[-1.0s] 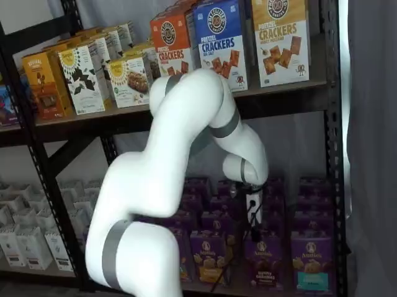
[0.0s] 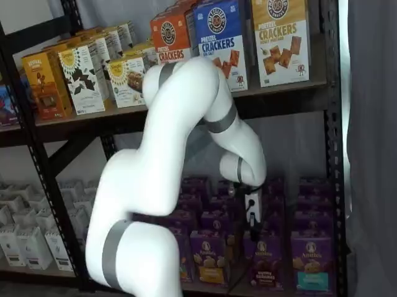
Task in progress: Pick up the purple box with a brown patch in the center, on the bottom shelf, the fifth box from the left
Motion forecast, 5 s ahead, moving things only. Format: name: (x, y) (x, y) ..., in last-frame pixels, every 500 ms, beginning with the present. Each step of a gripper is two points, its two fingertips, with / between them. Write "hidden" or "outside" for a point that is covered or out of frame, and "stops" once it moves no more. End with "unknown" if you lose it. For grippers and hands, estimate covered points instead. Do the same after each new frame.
gripper: (255, 238)/(257, 217) (255, 238)/(257, 218) (256, 241)/(258, 221) (256, 246)/(258, 226) (256, 247)/(258, 226) (257, 248)/(259, 227) (260, 248)/(261, 229) (260, 246)/(261, 232) (260, 245)/(261, 235) (260, 245)/(261, 237) (260, 247)/(260, 239)

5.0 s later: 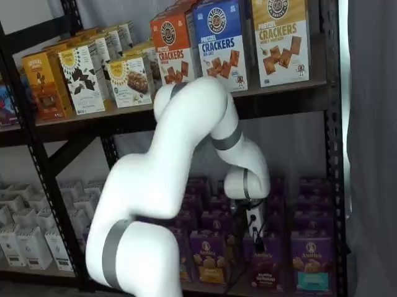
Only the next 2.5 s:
purple Annie's chocolate bunny grahams box: (264, 262) (259, 262) (250, 265) (241, 269) (229, 269) (217, 268)
gripper: (260, 247)/(260, 239) (254, 246)/(255, 238) (247, 251)/(248, 243) (236, 253)/(237, 244) (225, 253)/(227, 244) (211, 250)/(213, 241)

